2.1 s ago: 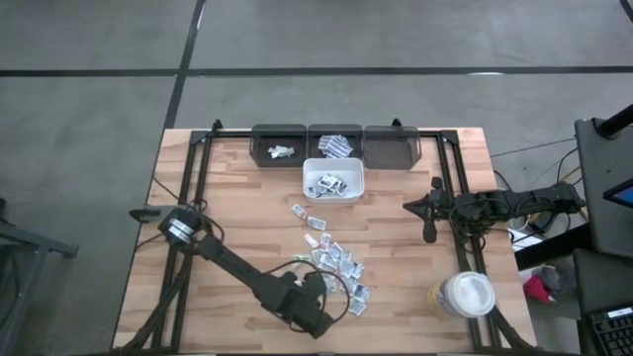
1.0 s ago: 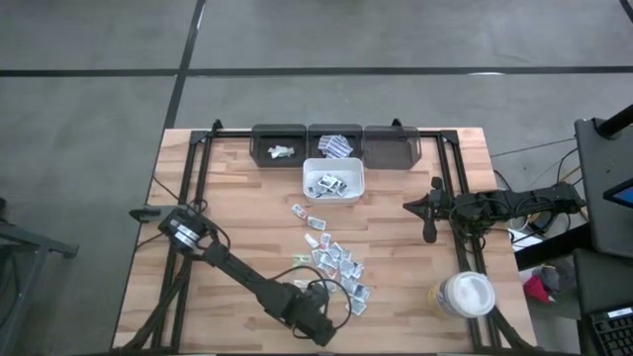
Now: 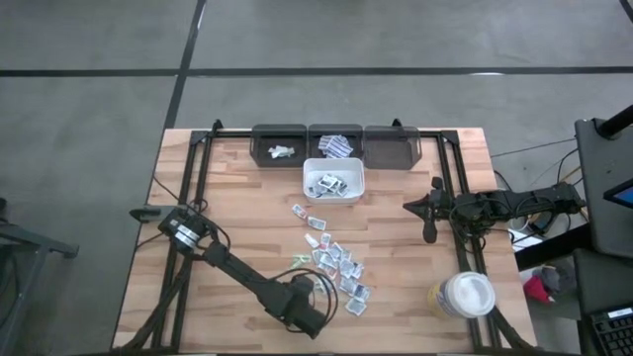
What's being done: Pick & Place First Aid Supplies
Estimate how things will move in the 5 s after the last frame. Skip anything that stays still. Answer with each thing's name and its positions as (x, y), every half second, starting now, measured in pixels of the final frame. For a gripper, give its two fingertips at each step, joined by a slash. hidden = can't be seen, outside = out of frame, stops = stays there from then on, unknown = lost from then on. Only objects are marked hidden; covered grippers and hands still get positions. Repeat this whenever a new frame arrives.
robot's left gripper: (294, 308)/(301, 313) (292, 305)/(295, 307) (296, 309)/(296, 309) (320, 280)/(320, 280) (327, 289)/(327, 289) (322, 309)/(330, 316) (319, 311)/(327, 317) (311, 304)/(320, 309) (300, 315)/(305, 318) (300, 310)/(301, 310) (291, 296)/(292, 297)

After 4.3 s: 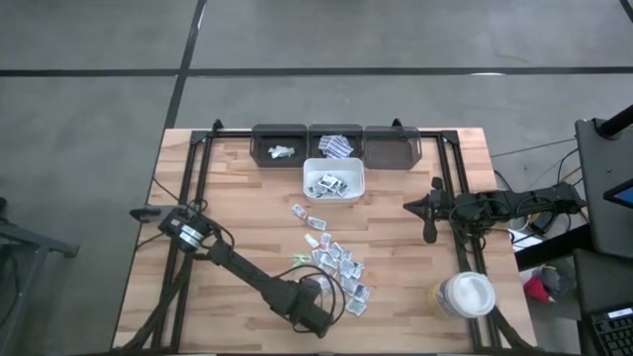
small white sachet: hidden hidden hidden (316, 284) hidden hidden hidden (316, 284) (314, 267) hidden (323, 184)
robot's left gripper: (303, 313)/(304, 313) (290, 297)/(290, 297) (293, 289)/(296, 291) (295, 287)/(301, 291) (292, 285)/(300, 290) (290, 288)/(298, 293) (291, 292)/(298, 297) (298, 291)/(298, 291) (303, 271)/(303, 271) (315, 186)/(315, 186) (340, 162)/(340, 162)

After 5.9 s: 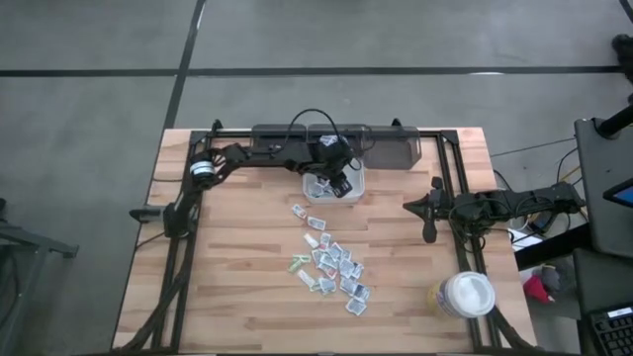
robot's left gripper: (339, 169)/(343, 175) (349, 173)/(354, 180) (355, 225)/(361, 231) (341, 240)/(348, 248) (322, 240)/(327, 246) (286, 233)/(289, 238) (260, 222)/(261, 227) (255, 224)/(257, 227) (254, 240)/(253, 246) (250, 247)/(247, 253) (250, 249)/(247, 254)
robot's right gripper: (403, 206)/(403, 206) (403, 206)/(403, 206) (403, 206)/(403, 206) (401, 211)/(401, 210) (390, 222)/(390, 221) (366, 234)/(366, 233) (359, 246)/(359, 245) (358, 252)/(358, 252) (363, 272)/(365, 265) (359, 277)/(364, 266) (356, 266)/(361, 257)

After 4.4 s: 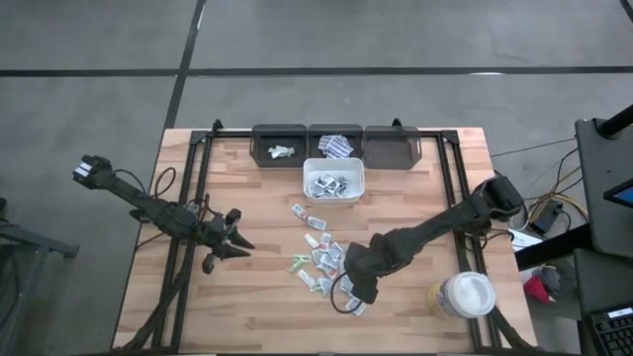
blue and white wipe packet: hidden hidden hidden hidden (336, 259) hidden hidden hidden (327, 184) stops
robot's right gripper: (361, 280)/(365, 269) (356, 267)/(360, 257) (358, 267)/(362, 259) (367, 264)/(367, 263) (370, 272)/(370, 272) (322, 282)/(322, 282) (316, 189)/(316, 189) (331, 178)/(331, 178) (334, 176)/(337, 172) (335, 231)/(336, 225) (353, 255)/(355, 249)

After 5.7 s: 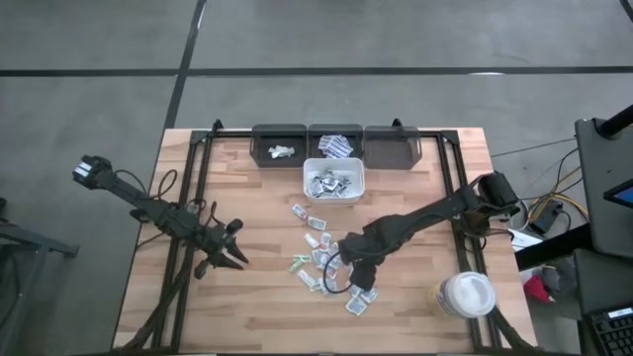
blue and white wipe packet: (354, 286) (354, 286) (354, 284) (354, 282) (354, 280) hidden hidden hidden hidden hidden (342, 257)
robot's right gripper: (363, 270)/(367, 261) (364, 273)/(368, 264) (362, 275)/(366, 266) (362, 269)/(365, 264) (363, 266)/(363, 266) (369, 265)/(369, 265) (372, 263)/(372, 262) (370, 261)/(371, 258) (371, 260)/(371, 259) (374, 258)/(374, 258) (360, 263)/(360, 263)

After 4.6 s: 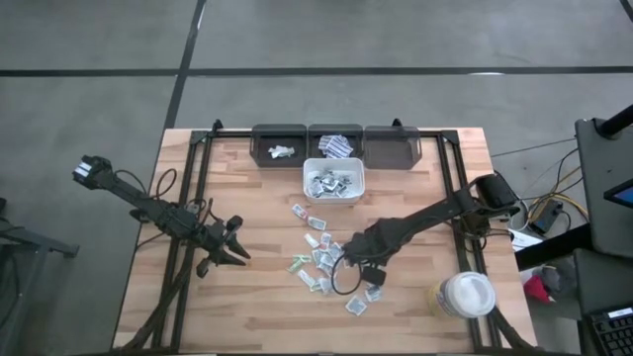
blue and white wipe packet: hidden (342, 257) hidden hidden hidden hidden (344, 188) stops
robot's left gripper: (247, 257)/(243, 263) (246, 257)/(242, 263) (246, 257)/(242, 263) (246, 256)/(242, 262) (249, 232)/(245, 238) stops
robot's right gripper: (376, 257)/(376, 257) (344, 262)/(344, 262) (323, 193)/(323, 193) (340, 168)/(340, 168) (343, 175)/(343, 175) (342, 183)/(345, 178) (368, 231)/(370, 224) (375, 259)/(376, 251) (375, 261)/(377, 251) (374, 258)/(375, 250) (374, 248)/(374, 247)

